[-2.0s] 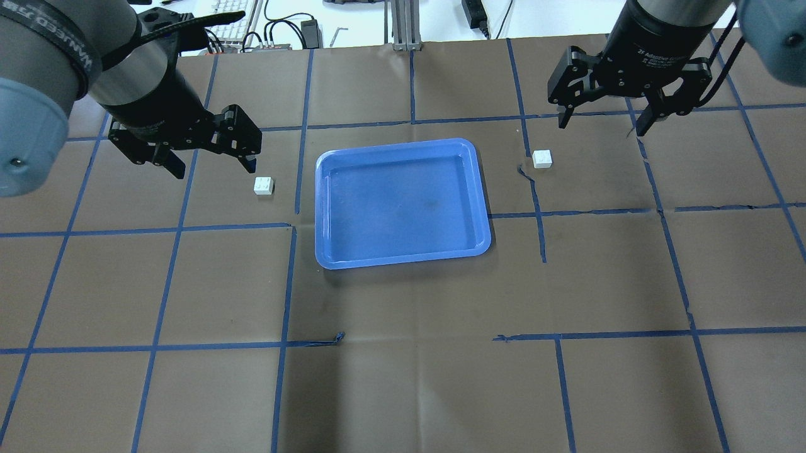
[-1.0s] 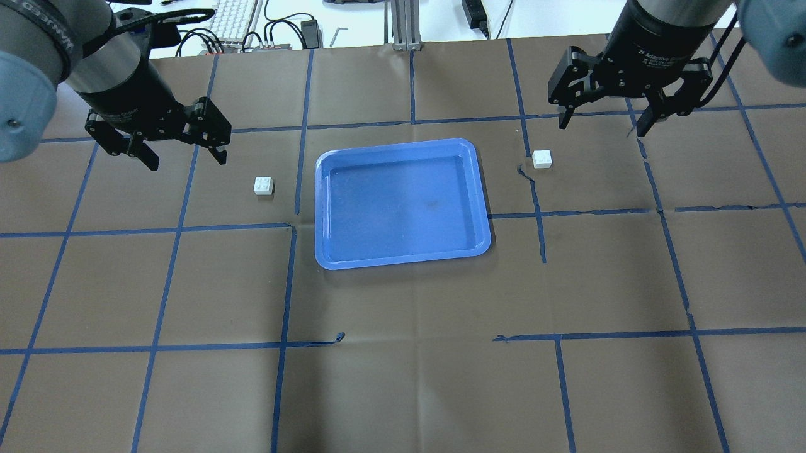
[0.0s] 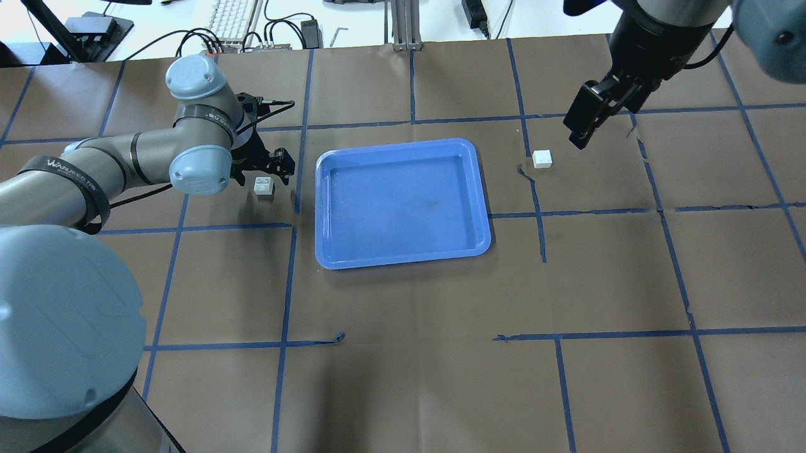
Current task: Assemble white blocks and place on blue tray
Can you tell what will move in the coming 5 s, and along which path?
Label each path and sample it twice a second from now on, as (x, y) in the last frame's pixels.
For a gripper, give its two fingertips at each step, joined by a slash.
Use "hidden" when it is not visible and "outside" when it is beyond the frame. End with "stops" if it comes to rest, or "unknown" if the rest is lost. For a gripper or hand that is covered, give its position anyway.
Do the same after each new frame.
white block: (263, 186) (264, 185) (259, 169) (297, 166) (379, 186) hidden hidden (397, 209) stops
white block: (542, 159) (542, 159) (542, 159) (542, 159) (542, 159) (542, 159) (542, 159) (542, 159) (542, 159) (542, 152) (520, 142)
robot's left gripper: (246, 178)/(285, 177) (258, 180)/(277, 180) (254, 159)/(269, 163) (323, 152)/(332, 164) (388, 180)/(392, 194) (397, 196)/(400, 210) (394, 189)/(402, 222) (369, 172)/(381, 212) (263, 164)/(293, 206) (200, 168)/(261, 182) (191, 176)/(258, 168)
robot's right gripper: (577, 142)/(627, 111) (590, 135)/(601, 87) (610, 124)/(599, 79) (590, 147)/(578, 107) (572, 164)/(566, 126) (559, 171)/(554, 134) (553, 179)/(548, 143) (547, 175)/(542, 143) (542, 168)/(540, 152) (544, 161)/(542, 147) (522, 144)/(521, 129)

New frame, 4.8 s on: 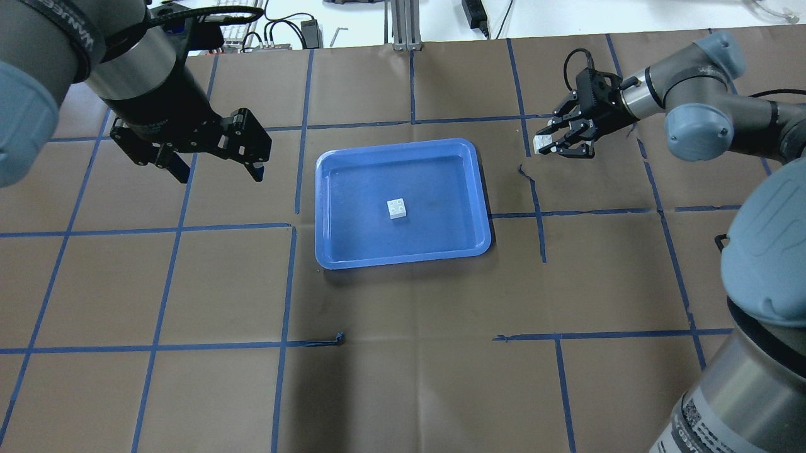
white block: (543, 143) (492, 141) (457, 161) (422, 181) (415, 193) (410, 205) stops
robot's left gripper: (192, 175)/(259, 173) (190, 176)/(257, 167) (189, 175)/(256, 165) (186, 175)/(254, 166) (187, 175)/(255, 166) (187, 175)/(255, 165) (186, 175)/(254, 165) (186, 175)/(254, 165) (186, 175)/(254, 165) (186, 175)/(254, 165) (169, 170)/(239, 163)
robot's right gripper: (540, 149)/(538, 134) (488, 148)/(487, 133) (433, 161)/(434, 146) (417, 188)/(419, 173) (410, 207)/(411, 193) (407, 213)/(408, 199) stops

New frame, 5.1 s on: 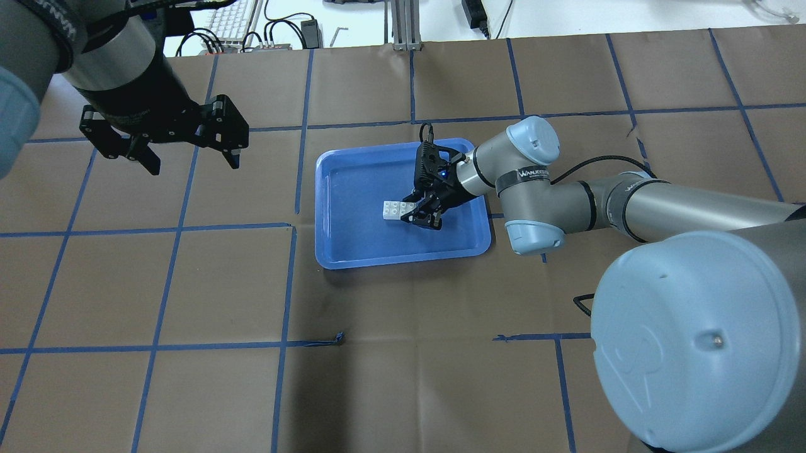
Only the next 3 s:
robot's right gripper: (405, 217)/(407, 203) (405, 222)/(408, 196) (406, 209)/(414, 172) (436, 175)/(454, 141) (502, 154)/(531, 125) (553, 141)/(610, 127) (562, 137)/(632, 142)

